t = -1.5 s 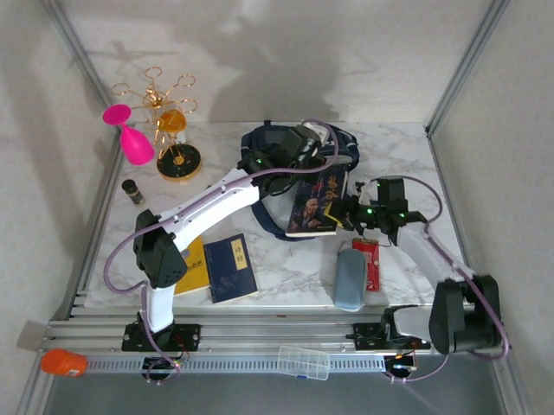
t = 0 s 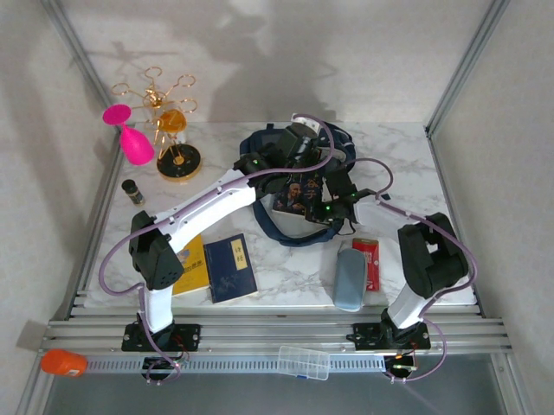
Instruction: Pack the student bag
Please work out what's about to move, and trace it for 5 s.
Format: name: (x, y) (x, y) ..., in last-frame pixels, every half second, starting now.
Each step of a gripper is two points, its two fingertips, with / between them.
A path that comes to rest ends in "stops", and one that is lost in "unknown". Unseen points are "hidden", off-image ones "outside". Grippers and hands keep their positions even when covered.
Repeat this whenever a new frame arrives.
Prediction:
robot's left gripper: (310, 148)/(310, 148) (309, 149)/(309, 149) (304, 157)/(304, 157) (277, 205)/(292, 207) (184, 219)/(206, 204) (145, 268)/(165, 243) (167, 271)/(189, 248) (168, 267)/(189, 243) (148, 274)/(165, 247) (159, 276)/(176, 252) (174, 272)/(189, 251)
robot's right gripper: (309, 216)/(315, 218) (315, 191)/(318, 191) (316, 193)/(326, 193) (320, 197)/(333, 198) (265, 241)/(280, 238) (253, 248)/(268, 246) (253, 247)/(269, 244) (247, 243)/(260, 242) (203, 254)/(219, 252) (199, 239)/(216, 238) (205, 229)/(223, 227)

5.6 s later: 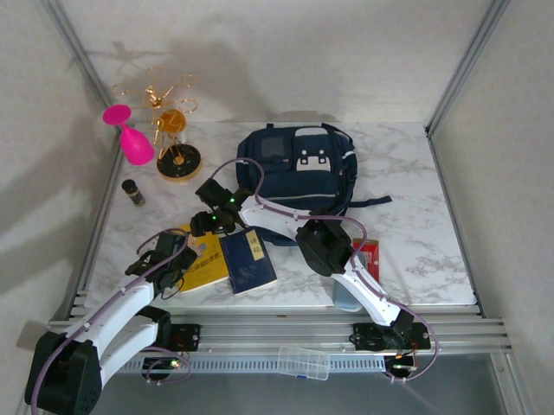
yellow book: (198, 256) (197, 255) (197, 254) (195, 251) (192, 236) (218, 191) (271, 179) (289, 179) (297, 172) (303, 166) (329, 166)
robot's left gripper: (174, 272)/(187, 255) (174, 271)/(186, 255) (174, 272)/(186, 256) (174, 271)/(186, 255) (169, 254)/(186, 233) (152, 188)/(173, 166) (222, 185)/(237, 177) (277, 195)/(283, 194) (284, 188)/(286, 188) (297, 178)/(298, 177) (292, 179)/(298, 176)
robot's right gripper: (197, 233)/(215, 230) (194, 228)/(208, 227) (200, 234)/(209, 233) (204, 239)/(206, 238) (201, 224)/(202, 224) (226, 165)/(227, 165) (295, 161)/(295, 161) (307, 166)/(307, 166) (317, 165)/(324, 172) (318, 184)/(319, 192) (321, 184)/(321, 185)

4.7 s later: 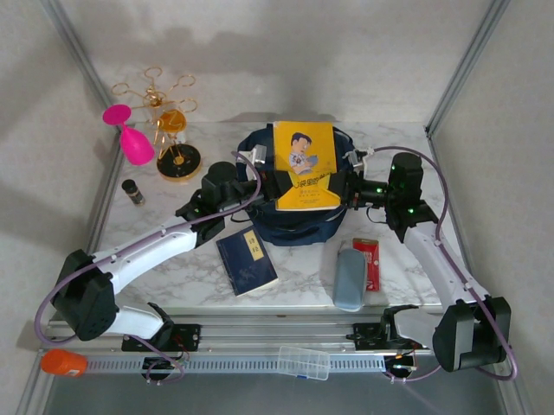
yellow book: (306, 165) (345, 166) (376, 178) (386, 186) (383, 186) (355, 197) (301, 206) (290, 182) (293, 183) hidden hidden
robot's left gripper: (295, 178)/(297, 178) (284, 176)/(298, 175) (295, 210)/(312, 222) (310, 218)/(319, 225) (316, 216)/(316, 216) (319, 169)/(319, 169) (318, 155)/(318, 155) (311, 150)/(311, 150) (311, 151)/(311, 151) (312, 153)/(312, 153) (298, 162)/(310, 165)
robot's right gripper: (318, 185)/(319, 189) (338, 179)/(339, 180) (385, 195)/(386, 197) (385, 200)/(387, 202) (383, 200)/(384, 202) (366, 209)/(368, 211) (305, 215)/(307, 217) (298, 190)/(308, 196) (308, 204)/(316, 207) (301, 202)/(302, 202) (310, 199)/(315, 200)

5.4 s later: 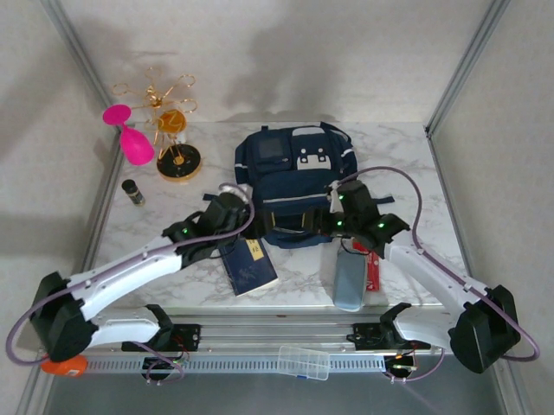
blue book with yellow label: (247, 260) (247, 260) (247, 260) (247, 260) (245, 261) (244, 261) (243, 261) (242, 259) (243, 241) (245, 225) (248, 212)
robot's left gripper: (252, 218)/(270, 217) (226, 257)/(242, 252) (222, 266)/(235, 261) (224, 268)/(233, 264) (224, 267)/(230, 265) (224, 267)/(230, 265) (224, 267)/(230, 264) (224, 266)/(231, 263) (205, 243)/(224, 231) (224, 230)/(240, 219) (238, 216)/(242, 212)
robot's right gripper: (305, 221)/(316, 222) (269, 267)/(287, 266) (262, 270)/(282, 270) (255, 270)/(276, 270) (248, 271)/(268, 271) (250, 267)/(265, 267) (258, 269)/(264, 268) (261, 268)/(261, 268) (253, 251)/(253, 251) (262, 227)/(262, 227) (268, 227)/(268, 227)

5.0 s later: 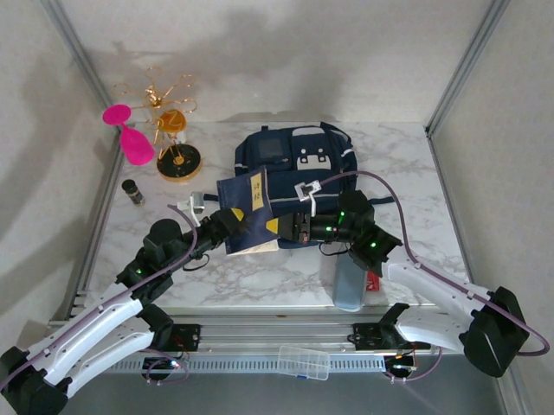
navy blue backpack: (295, 184) (295, 184) (295, 184) (295, 184) (295, 184) (295, 184) (295, 184) (295, 184) (294, 189) (291, 197) (288, 205)
blue book with yellow label: (248, 212) (245, 210) (255, 202) (296, 196) (338, 190) (379, 183) (376, 187) (373, 190) (354, 196) (325, 204) (296, 212)
robot's left gripper: (238, 217)/(242, 212) (242, 212)/(243, 211) (251, 205)/(252, 205) (252, 209)/(255, 207) (258, 203)/(277, 203) (301, 222)/(317, 234) (301, 220)/(310, 226) (305, 220)/(308, 222) (307, 216)/(307, 216) (300, 172)/(300, 172) (298, 172)/(298, 172)
robot's right gripper: (268, 226)/(268, 226) (269, 231)/(275, 232) (269, 228)/(273, 231) (279, 225)/(279, 225) (334, 204)/(334, 204) (378, 199)/(379, 199) (378, 201)/(378, 201) (374, 203)/(374, 204) (370, 207)/(371, 208) (357, 227)/(358, 227) (308, 242)/(308, 242)

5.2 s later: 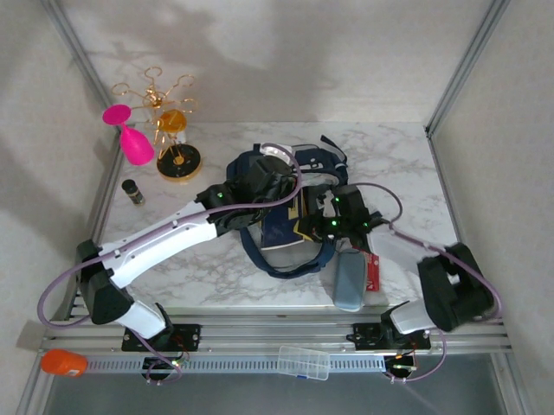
navy blue backpack: (287, 208) (284, 207) (284, 208) (285, 208) (288, 207) (288, 207) (288, 207) (288, 207) (280, 203) (267, 202) (255, 201)
blue book with yellow label: (284, 215) (283, 206) (282, 204) (280, 199) hidden hidden hidden hidden hidden hidden hidden
robot's left gripper: (290, 176)/(290, 176) (281, 176)/(281, 176) (285, 178)/(285, 178) (290, 184)/(290, 184) (306, 219)/(318, 220) (226, 209)/(244, 199) (220, 215)/(233, 204) (234, 210)/(238, 206) (230, 216)/(230, 216) (222, 231)/(222, 231) (229, 234)/(229, 234)
robot's right gripper: (295, 230)/(296, 231) (297, 215)/(311, 221) (299, 237)/(301, 238) (298, 224)/(303, 225) (342, 233)/(348, 236) (323, 251)/(333, 255) (319, 250)/(328, 254) (317, 248)/(325, 252) (323, 228)/(330, 231) (312, 196)/(323, 199) (313, 209)/(331, 210)

